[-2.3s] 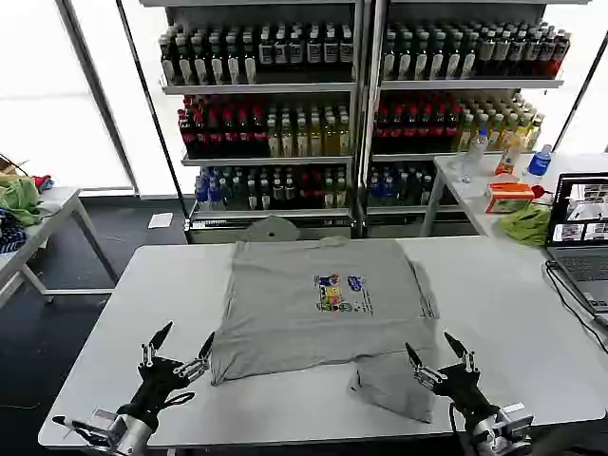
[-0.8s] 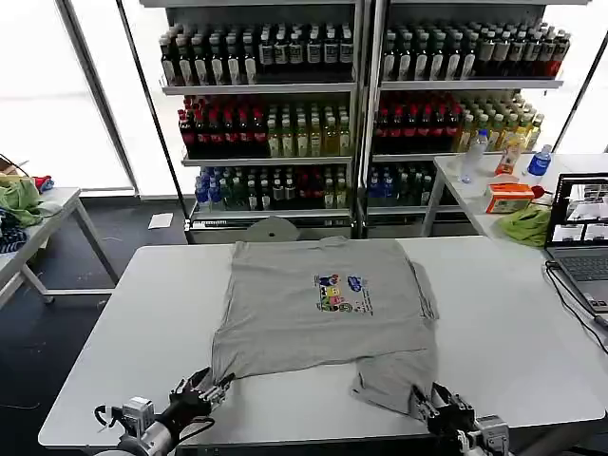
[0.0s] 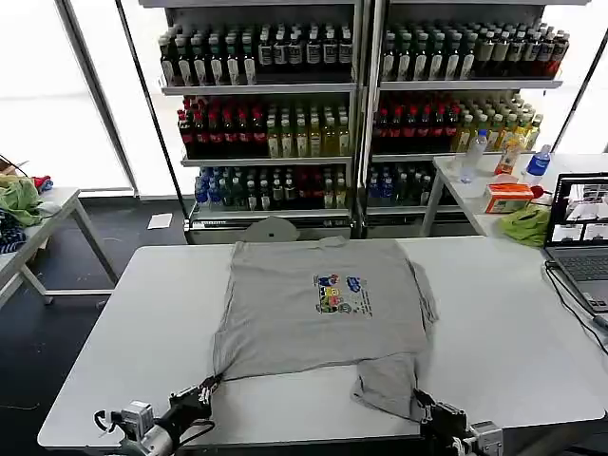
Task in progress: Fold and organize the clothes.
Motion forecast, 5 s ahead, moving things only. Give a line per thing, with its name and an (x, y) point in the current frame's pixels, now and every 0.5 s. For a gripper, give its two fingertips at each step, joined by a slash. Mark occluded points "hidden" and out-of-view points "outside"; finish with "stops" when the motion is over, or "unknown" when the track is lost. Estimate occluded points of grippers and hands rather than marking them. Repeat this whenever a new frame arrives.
gray printed shirt: (324, 315) (318, 322) (312, 325) (307, 318) (306, 307) (305, 298) stops
robot's left gripper: (223, 379)/(223, 379) (214, 384)/(214, 384) (190, 382)/(190, 382) (184, 359)/(184, 359) (193, 328)/(194, 328) (203, 304)/(204, 304) (194, 294)/(221, 297) (178, 293)/(206, 295) (189, 315)/(212, 317) (203, 328)/(205, 328) (204, 337)/(205, 337)
robot's right gripper: (406, 389)/(406, 389) (405, 390)/(405, 390) (411, 381)/(411, 381) (409, 348)/(409, 348) (395, 307)/(395, 307) (382, 284)/(382, 284) (361, 278)/(390, 271) (374, 285)/(405, 278) (397, 312)/(427, 309) (411, 331)/(411, 331) (408, 338)/(408, 338)

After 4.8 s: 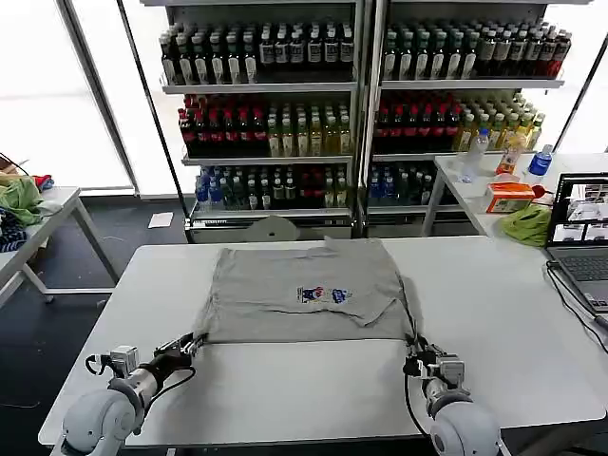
gray printed shirt: (306, 294) (307, 297) (304, 307) (303, 330) (301, 338) stops
robot's left gripper: (203, 334)/(203, 334) (203, 341)/(204, 341) (197, 358)/(197, 358) (170, 377)/(186, 377) (147, 383)/(181, 384) (138, 360)/(172, 362) (151, 326)/(180, 329) (171, 302)/(197, 304) (182, 290)/(207, 291) (193, 286)/(216, 286) (207, 288)/(207, 288)
robot's right gripper: (409, 335)/(409, 335) (401, 343)/(401, 343) (405, 358)/(405, 358) (404, 381)/(428, 373) (399, 376)/(433, 365) (389, 338)/(420, 326) (369, 273)/(395, 263) (356, 252)/(381, 245) (353, 254)/(368, 251) (357, 260)/(357, 260) (354, 259)/(354, 259)

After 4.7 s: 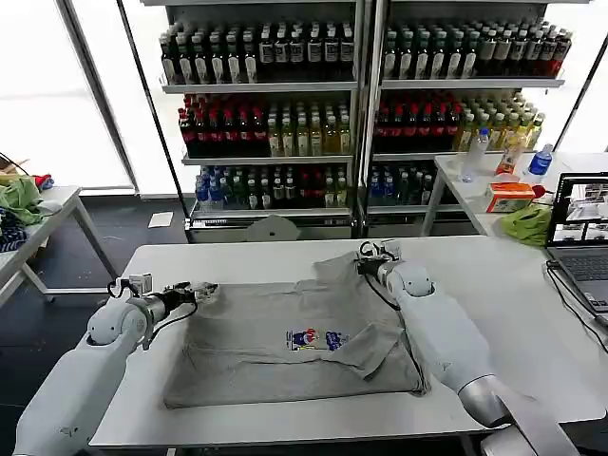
gray printed shirt: (300, 339) (300, 339) (300, 339) (299, 337) (298, 336) (297, 340) (298, 352) (299, 363) stops
robot's left gripper: (201, 285)/(213, 286) (210, 291)/(210, 291) (210, 292)/(210, 292) (208, 284)/(208, 284) (201, 275)/(202, 275) (193, 281)/(193, 281) (185, 314)/(185, 314) (176, 352)/(182, 353) (169, 362)/(202, 368) (149, 346)/(185, 346) (151, 363)/(186, 356)
robot's right gripper: (355, 259)/(355, 259) (354, 258)/(354, 258) (355, 253)/(355, 253) (360, 243)/(360, 243) (367, 250)/(367, 250) (375, 282)/(375, 282) (382, 335)/(382, 335) (386, 359)/(400, 354) (383, 356)/(416, 345) (403, 327)/(438, 315) (419, 319)/(456, 307)

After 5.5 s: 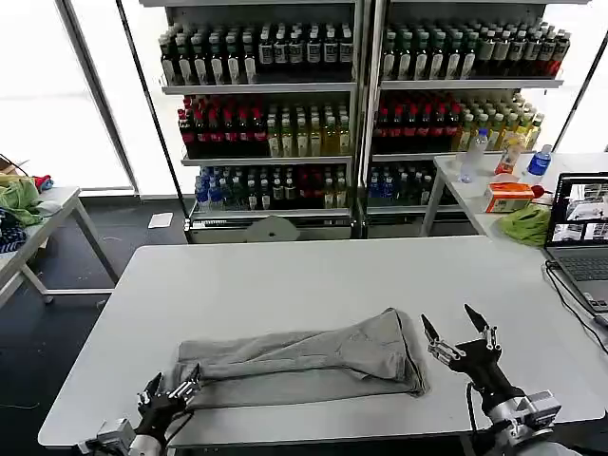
gray printed shirt: (302, 367) (304, 367) (302, 365) (227, 361) (192, 356) (211, 356) (231, 358) (238, 360) (245, 361) stops
robot's left gripper: (170, 370)/(197, 363) (196, 372)/(196, 372) (195, 371)/(195, 371) (118, 351)/(118, 351) (74, 316)/(75, 316) (169, 297)/(169, 297) (247, 320)/(248, 320) (273, 336)/(303, 342) (273, 324)/(304, 330) (213, 307)/(244, 308) (189, 338)/(220, 337)
robot's right gripper: (423, 309)/(459, 300) (419, 305)/(455, 298) (419, 305)/(454, 299) (417, 304)/(452, 299) (419, 306)/(455, 300) (427, 311)/(463, 306) (437, 317)/(473, 314) (442, 316)/(480, 313) (437, 315)/(474, 312) (435, 317)/(472, 313) (431, 315)/(468, 310)

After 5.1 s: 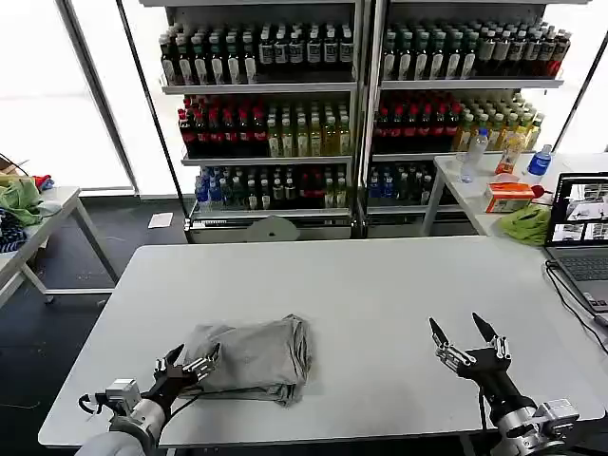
gray printed shirt: (247, 361) (249, 361) (252, 361) (191, 344) (133, 322) (136, 321) (214, 335) (266, 338) (288, 341) stops
robot's left gripper: (189, 344)/(220, 342) (209, 354)/(209, 354) (209, 355)/(209, 355) (176, 331)/(176, 331) (84, 289)/(84, 289) (129, 290)/(129, 290) (255, 324)/(255, 324) (304, 315)/(331, 307) (310, 296)/(336, 286) (242, 273)/(268, 263) (211, 272)/(237, 262)
robot's right gripper: (431, 315)/(468, 310) (431, 313)/(468, 309) (433, 313)/(470, 309) (434, 313)/(471, 308) (432, 313)/(469, 308) (439, 312)/(476, 308) (434, 315)/(472, 312) (405, 328)/(441, 322) (370, 332)/(402, 326) (334, 322)/(363, 319) (329, 320)/(329, 320)

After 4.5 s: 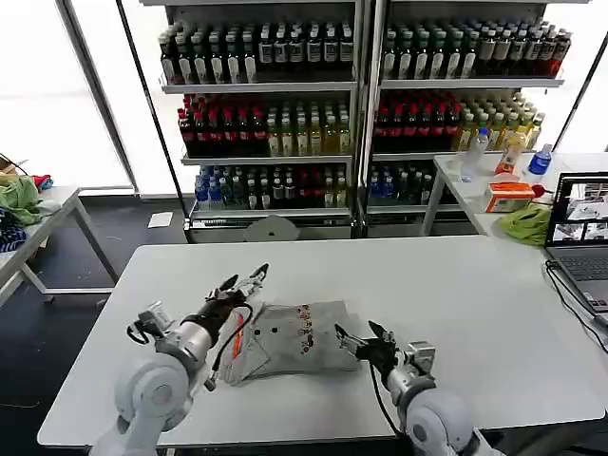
gray printed shirt: (288, 341) (288, 341) (299, 340) (311, 338) (311, 338) (312, 337) (314, 335) (318, 332) stops
robot's left gripper: (242, 273)/(268, 263) (211, 272)/(237, 262) (208, 273)/(234, 263) (205, 274)/(231, 264) (203, 275)/(229, 265) (198, 283)/(224, 273) (191, 291)/(216, 280) (184, 293)/(209, 281) (170, 292)/(200, 285) (162, 301)/(199, 301) (160, 317)/(199, 319)
robot's right gripper: (334, 322)/(363, 319) (329, 320)/(329, 320) (329, 326)/(329, 326) (337, 322)/(361, 325) (348, 301)/(374, 300) (323, 301)/(354, 291) (312, 322)/(342, 312) (322, 313)/(353, 305) (354, 283)/(388, 277) (399, 303)/(437, 296) (403, 326)/(441, 318)

